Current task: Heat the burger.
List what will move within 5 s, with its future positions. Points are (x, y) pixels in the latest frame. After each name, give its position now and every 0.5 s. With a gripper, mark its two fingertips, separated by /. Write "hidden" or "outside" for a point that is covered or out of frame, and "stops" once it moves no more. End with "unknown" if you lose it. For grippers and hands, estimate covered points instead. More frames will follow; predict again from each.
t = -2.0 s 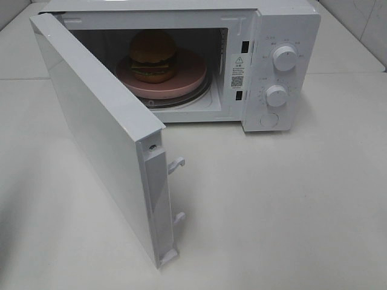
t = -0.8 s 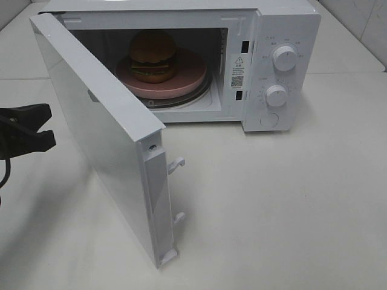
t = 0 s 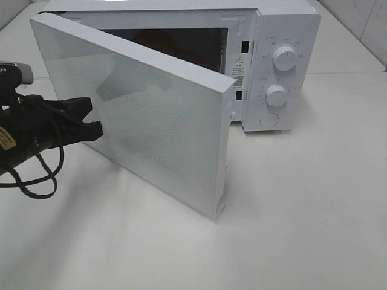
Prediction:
white microwave door: (133, 111) (147, 91) (151, 82) (152, 77) stops
left gripper: (88, 101)/(91, 106) (101, 83)/(104, 87) (119, 74)/(122, 79) (141, 72)/(144, 76) (177, 70)/(180, 74) (201, 59)/(204, 63) (188, 56)/(191, 59) (164, 104)/(168, 107) (149, 130)/(153, 127) (95, 141)/(100, 137) outside

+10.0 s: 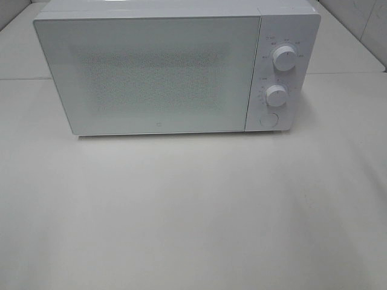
right gripper: outside (364, 85)/(386, 91) (325, 94)/(355, 100) (286, 104)/(323, 110) (259, 104)/(299, 110) (252, 97)/(290, 103) (250, 91)/(288, 97) (252, 93)/(289, 98) (253, 95)/(289, 99) (265, 95)/(287, 95) (265, 93)/(288, 97)

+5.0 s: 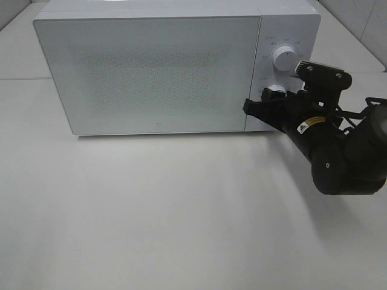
right gripper: (265, 93)/(288, 97) (273, 86)/(279, 106) (277, 85)/(273, 107) (279, 85)/(270, 108) (276, 84)/(266, 109) (270, 82)/(259, 111) (280, 77)/(273, 109) (301, 69)/(300, 105) (322, 60)/(327, 100) (306, 91)/(308, 97) (325, 133)/(328, 138)

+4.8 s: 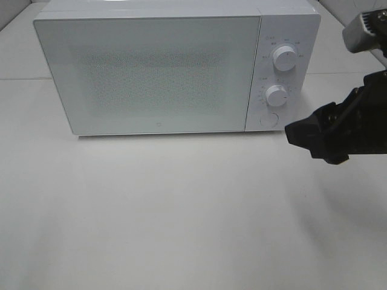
right gripper: (287, 130)/(290, 135) (382, 138)/(385, 142) outside outside outside outside outside outside outside outside outside

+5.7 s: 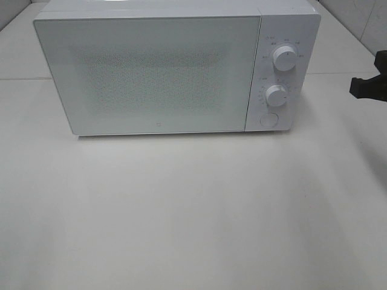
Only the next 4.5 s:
right gripper: (376, 59)/(379, 55) (365, 92)/(369, 88) (349, 120)/(353, 117) (319, 130)/(322, 129) (291, 141)/(292, 145) (280, 124)/(281, 128) (272, 123)/(273, 127) (269, 124)/(270, 127) (270, 120)/(271, 123) (264, 118)/(264, 122)

